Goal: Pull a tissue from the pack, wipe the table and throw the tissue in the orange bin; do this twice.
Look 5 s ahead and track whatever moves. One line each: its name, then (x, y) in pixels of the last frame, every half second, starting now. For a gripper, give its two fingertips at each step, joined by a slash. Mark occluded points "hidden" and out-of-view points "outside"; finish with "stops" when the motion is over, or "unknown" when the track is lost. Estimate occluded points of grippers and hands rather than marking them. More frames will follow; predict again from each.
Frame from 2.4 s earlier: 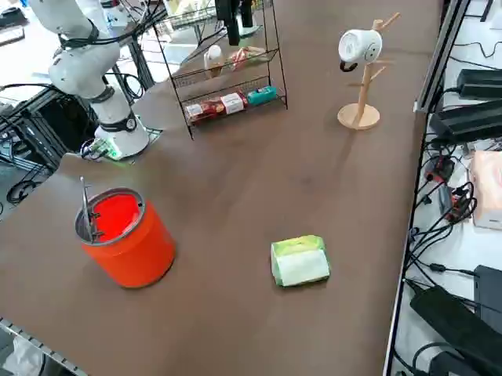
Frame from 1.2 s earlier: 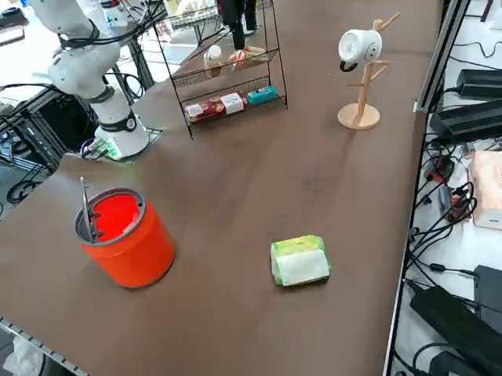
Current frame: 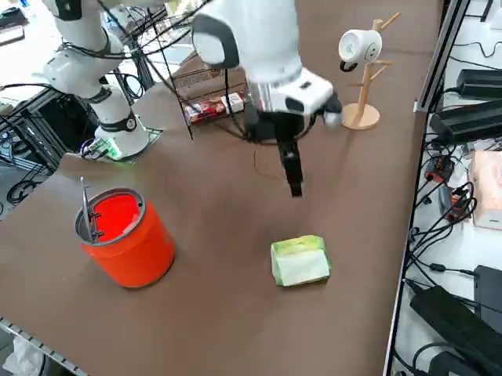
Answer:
gripper: (296, 194)/(290, 167) (301, 237)/(291, 207) (303, 264)/(292, 234) (302, 276)/(292, 246) (308, 277)/(298, 247) (307, 280)/(298, 251) (309, 278)/(301, 251) (307, 278)/(300, 251) (307, 275)/(301, 254) (305, 268)/(302, 257) (304, 264)/(302, 257)

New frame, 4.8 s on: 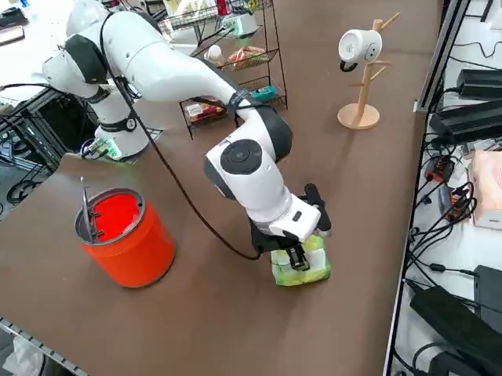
white tissue: (300, 261) (300, 259) (300, 255) (300, 242) (293, 209) (283, 169) (275, 128) (275, 128) (274, 127) (262, 125) (246, 123)
gripper: (305, 266)/(302, 257) (304, 260)/(303, 255) (302, 255)/(301, 254) (303, 236)/(303, 236) (295, 196)/(295, 196) (289, 146)/(289, 145) (283, 113)/(283, 112) (287, 105)/(287, 104) (284, 111)/(284, 111) (269, 120)/(269, 120) (251, 115)/(251, 115)

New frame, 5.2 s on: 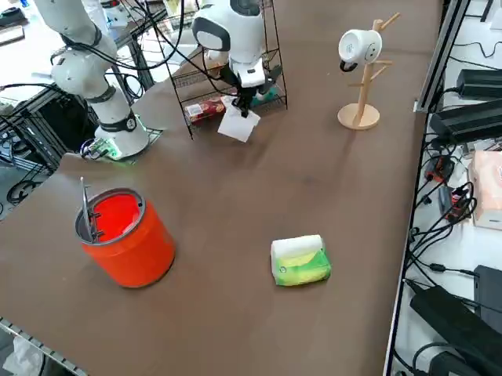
white tissue: (238, 121) (234, 126) (229, 131) (228, 135) (228, 139) (227, 143) (226, 139) stops
gripper: (246, 115)/(246, 114) (237, 122)/(237, 122) (233, 131)/(233, 131) (232, 138)/(232, 138) (230, 142)/(230, 142) (229, 144)/(229, 144) (227, 141)/(228, 141) (228, 136)/(228, 136) (228, 139)/(228, 139) (230, 140)/(231, 139) (232, 141)/(233, 140)

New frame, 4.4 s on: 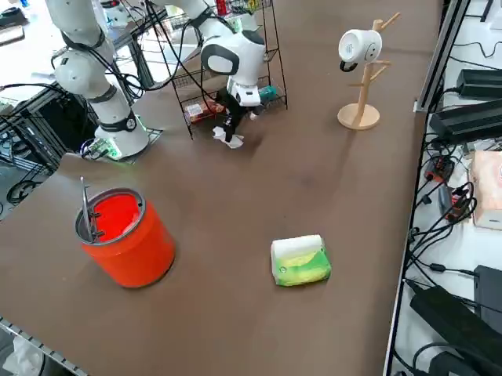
white tissue: (228, 137) (228, 138) (229, 139) (229, 140) (230, 140) (230, 140) (232, 135) (234, 124) (220, 119) (207, 115) (178, 130)
gripper: (229, 140)/(230, 139) (231, 140)/(232, 140) (235, 142)/(236, 141) (235, 143)/(235, 142) (226, 145)/(226, 145) (232, 144)/(233, 143) (241, 142)/(241, 141) (241, 125)/(241, 124) (229, 121)/(230, 121) (209, 116)/(209, 116) (176, 129)/(176, 128)

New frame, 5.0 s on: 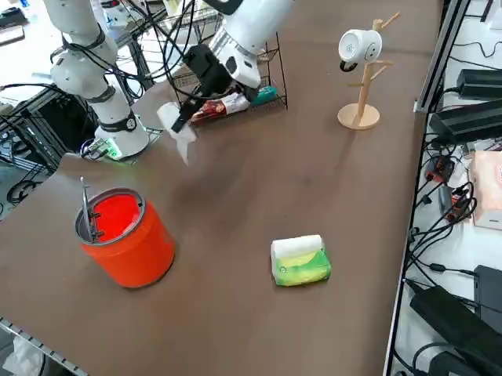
white tissue: (178, 130) (147, 144) (117, 157) (110, 175) (111, 193) (113, 210) (115, 219) (116, 228) stops
gripper: (176, 129)/(176, 128) (131, 139)/(132, 138) (111, 153)/(111, 152) (115, 179)/(116, 179) (114, 209)/(114, 208) (110, 223)/(116, 207) (114, 225)/(122, 198) (122, 223)/(127, 194) (196, 206)/(193, 179) (264, 222)/(253, 198) (296, 249)/(281, 228)

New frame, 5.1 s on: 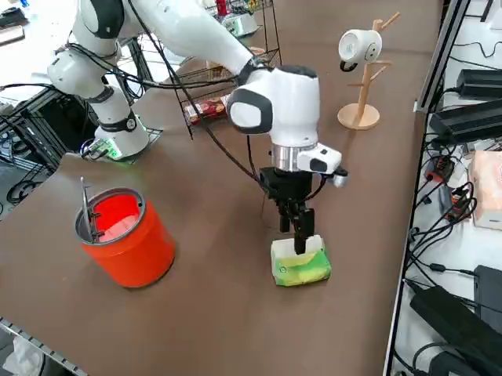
white tissue: (296, 247) (296, 247) (296, 247) (298, 247) (300, 247) (297, 238) (274, 199) (260, 159) (252, 137) (249, 132) (245, 127)
gripper: (299, 251)/(285, 230) (303, 252)/(293, 231) (299, 255)/(292, 237) (300, 251)/(296, 243) (301, 244)/(300, 244) (296, 227)/(296, 227) (278, 178)/(278, 178) (267, 122)/(268, 121) (255, 113)/(256, 112) (253, 115)/(253, 115) (249, 121)/(250, 120)

